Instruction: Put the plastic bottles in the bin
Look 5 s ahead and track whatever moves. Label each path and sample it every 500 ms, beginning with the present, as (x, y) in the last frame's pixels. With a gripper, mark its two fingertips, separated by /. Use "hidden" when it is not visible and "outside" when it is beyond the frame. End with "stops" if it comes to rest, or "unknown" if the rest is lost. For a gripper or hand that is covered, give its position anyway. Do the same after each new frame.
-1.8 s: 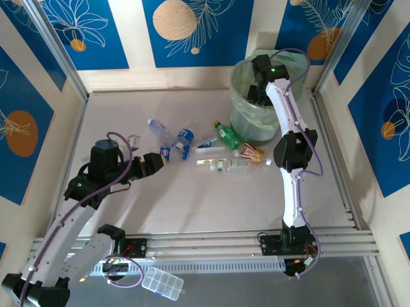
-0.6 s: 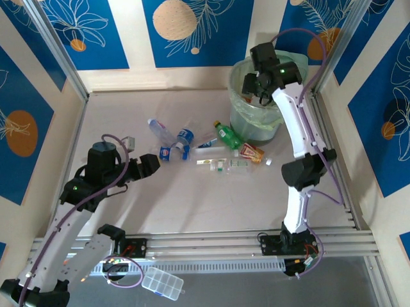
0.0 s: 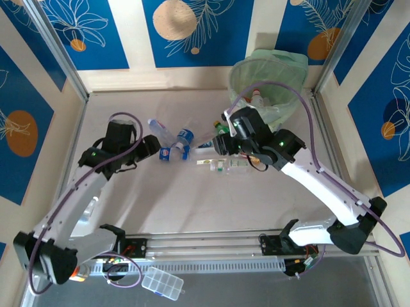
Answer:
clear bottle with white cap: (162, 132) (162, 132) (162, 132) (161, 131) (159, 129) (160, 128) (165, 127) (166, 128) (168, 134) (186, 127) (226, 101)
robot's left gripper: (139, 151)/(154, 143) (146, 133)/(164, 122) (153, 132)/(169, 123) (152, 136)/(166, 127) (154, 133)/(162, 127) (149, 115)/(157, 108) (163, 113)/(168, 109) (167, 119)/(167, 119) (171, 123)/(171, 123) (176, 128)/(177, 128) (160, 127)/(166, 132)
robot's right gripper: (223, 136)/(240, 131) (227, 147)/(243, 142) (233, 150)/(248, 146) (236, 150)/(252, 147) (236, 151)/(251, 147) (235, 148)/(250, 145) (214, 142)/(227, 139) (187, 135)/(198, 132) (170, 140)/(177, 139) (173, 142)/(176, 142) (197, 132)/(202, 131)

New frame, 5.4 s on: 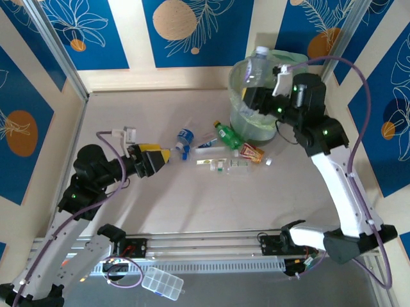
clear bottle with white cap: (256, 82) (259, 83) (259, 85) (254, 91) (250, 95) stops
robot's left gripper: (158, 145)/(167, 149) (158, 152)/(168, 154) (157, 153)/(167, 155) (157, 153)/(168, 154) (155, 153)/(167, 153) (146, 159)/(160, 156) (137, 171)/(150, 156) (144, 172)/(155, 151) (154, 164)/(163, 144) (156, 163)/(162, 148) (154, 160)/(158, 148)
robot's right gripper: (251, 89)/(261, 90) (265, 89)/(274, 92) (254, 92)/(263, 95) (244, 97)/(259, 101) (250, 87)/(269, 92) (249, 87)/(270, 89) (232, 124)/(252, 121) (234, 138)/(253, 134) (236, 142)/(255, 138) (239, 142)/(258, 138) (236, 143)/(255, 139)

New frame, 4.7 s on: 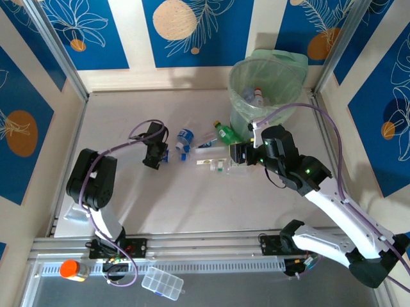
Pepsi bottle with blue cap: (166, 155) (161, 153) (160, 143) (170, 152) (173, 155) (173, 157) (174, 158) (176, 159) (193, 149) (227, 116) (264, 81)
robot's left gripper: (156, 161)/(161, 148) (151, 157)/(157, 145) (149, 140)/(157, 131) (168, 139)/(173, 138) (172, 140)/(174, 142) (172, 139)/(174, 142) (173, 140)/(175, 144) (171, 142)/(175, 147) (163, 144)/(171, 147) (153, 148)/(168, 148) (148, 159)/(167, 159)
robot's right gripper: (239, 142)/(257, 138) (232, 142)/(250, 139) (220, 143)/(235, 138) (204, 144)/(216, 139) (188, 151)/(197, 149) (174, 154)/(179, 155) (173, 155)/(177, 156) (176, 155)/(179, 156) (190, 152)/(195, 151) (229, 116)/(237, 116) (266, 81)/(277, 83)

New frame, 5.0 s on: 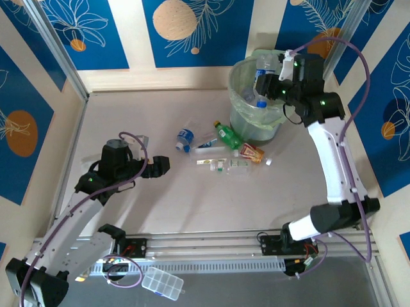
Pepsi bottle with blue cap: (264, 81) (264, 86) (264, 91) (265, 95) (270, 95) stops
robot's left gripper: (148, 159)/(167, 159) (148, 160)/(167, 161) (147, 159)/(166, 160) (144, 158)/(164, 158) (141, 157)/(162, 157) (137, 156)/(158, 155) (140, 163)/(159, 160) (142, 166)/(160, 163) stops
robot's right gripper: (266, 81)/(276, 83) (270, 78)/(280, 80) (270, 92)/(282, 94) (265, 99)/(281, 100) (262, 85)/(285, 86) (243, 82)/(268, 80) (222, 153)/(242, 142) (224, 163)/(245, 154) (223, 166)/(243, 157) (223, 169)/(243, 160) (226, 170)/(246, 161)

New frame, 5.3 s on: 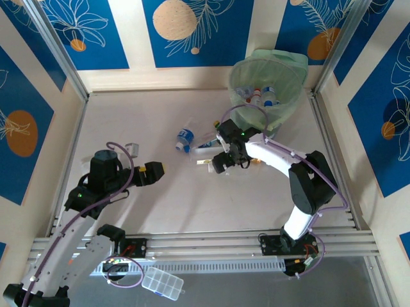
clear bottle with green and white label: (229, 168) (218, 175) (209, 189) (206, 196) (205, 196) (205, 196) (201, 173) (237, 103) (255, 82) (255, 85) (252, 91)
robot's left gripper: (144, 168)/(162, 164) (146, 168)/(162, 164) (146, 167)/(163, 164) (146, 168)/(162, 165) (146, 168)/(162, 165) (145, 169)/(162, 166) (144, 163)/(160, 163) (144, 156)/(160, 158) (143, 158)/(159, 159) stops
robot's right gripper: (224, 166)/(244, 157) (216, 175)/(236, 165) (213, 178)/(232, 167) (209, 185)/(227, 172) (203, 204)/(220, 187) (208, 204)/(218, 194) (207, 193)/(216, 184) (239, 111)/(252, 109) (256, 85)/(268, 87) (245, 95)/(256, 97) (243, 95)/(262, 98)

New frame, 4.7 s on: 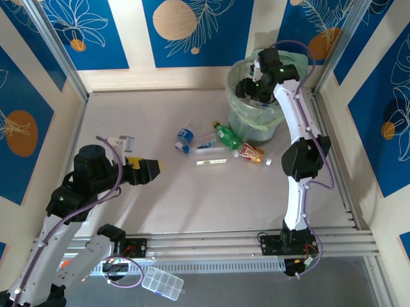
clear bottle with green and white label: (254, 88) (253, 94) (253, 98) stops
blue-label bottle with white cap: (187, 134) (186, 134) (186, 134) (186, 134) (186, 134) (185, 133) (180, 131) (180, 128) (184, 132) (184, 138) (207, 118)
robot's left gripper: (142, 159)/(159, 160) (141, 159)/(159, 160) (141, 159)/(158, 160) (147, 157)/(166, 156) (167, 135)/(187, 134) (174, 134)/(191, 135) (177, 134)/(187, 135) (173, 117)/(185, 118) (184, 137)/(192, 140) (187, 136)/(192, 140) (189, 138)/(195, 143)
robot's right gripper: (243, 95)/(258, 98) (244, 90)/(264, 94) (252, 75)/(274, 78) (221, 126)/(237, 122) (216, 161)/(230, 154) (224, 171)/(238, 165) (226, 175)/(241, 168) (223, 164)/(237, 160) (207, 135)/(224, 131) (187, 123)/(199, 123) (182, 127)/(189, 127)

